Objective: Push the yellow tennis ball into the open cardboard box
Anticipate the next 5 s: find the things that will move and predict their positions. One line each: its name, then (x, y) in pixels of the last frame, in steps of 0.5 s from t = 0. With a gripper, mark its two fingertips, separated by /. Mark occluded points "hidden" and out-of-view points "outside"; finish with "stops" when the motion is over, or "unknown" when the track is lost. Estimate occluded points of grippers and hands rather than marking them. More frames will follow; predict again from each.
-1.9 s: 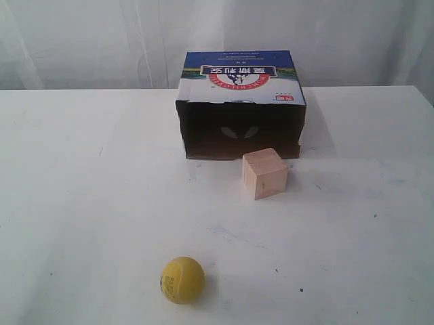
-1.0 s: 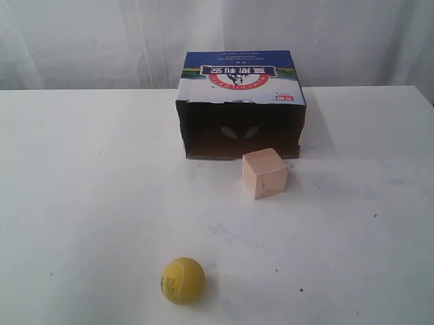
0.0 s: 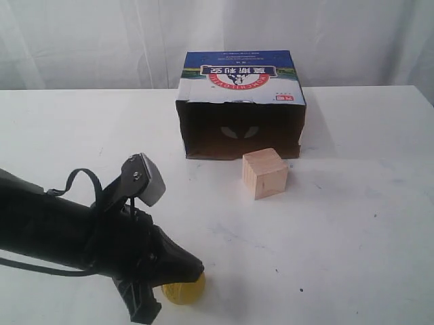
yellow tennis ball: (182, 280) (186, 273) (187, 265) (182, 262) (182, 261) (184, 258) (183, 245) (180, 225) (181, 209) (178, 197) (181, 195)
robot's left gripper: (204, 269)/(206, 271) (206, 258)/(207, 261) (228, 201)/(229, 204) (209, 252)/(210, 255) (192, 259)/(194, 261) (204, 247)/(205, 250) (209, 223)/(211, 225) (198, 202)/(200, 204) (211, 188)/(212, 189) (183, 172)/(185, 173) (196, 176)/(197, 177)

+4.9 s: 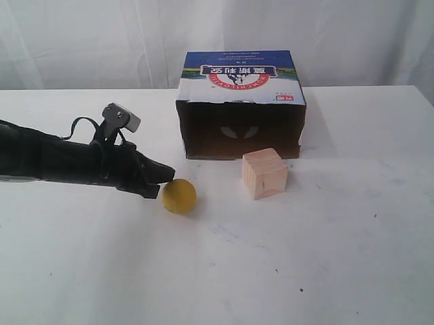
yellow tennis ball: (179, 196) (188, 188) (194, 178) (196, 170) (200, 165) (202, 162) (205, 159) (207, 156) (219, 140) (234, 120) (239, 105)
robot's left gripper: (190, 176)/(192, 177) (210, 153)/(211, 154) (214, 164)/(215, 165) (227, 163)/(228, 164) (236, 149)/(237, 150) (214, 175)/(215, 175) (225, 179)/(226, 180) (232, 187)/(233, 188) (253, 139)/(254, 140) (236, 161)/(237, 162) (158, 122)/(159, 123)

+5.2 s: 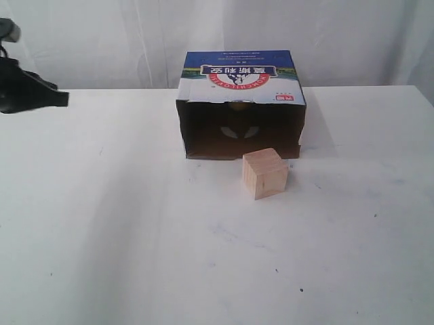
yellow tennis ball: (238, 100) (226, 102) (218, 100) (212, 99) (212, 97) (205, 98) stops
robot's left gripper: (62, 71)/(65, 71) outside outside outside outside outside outside outside outside stops

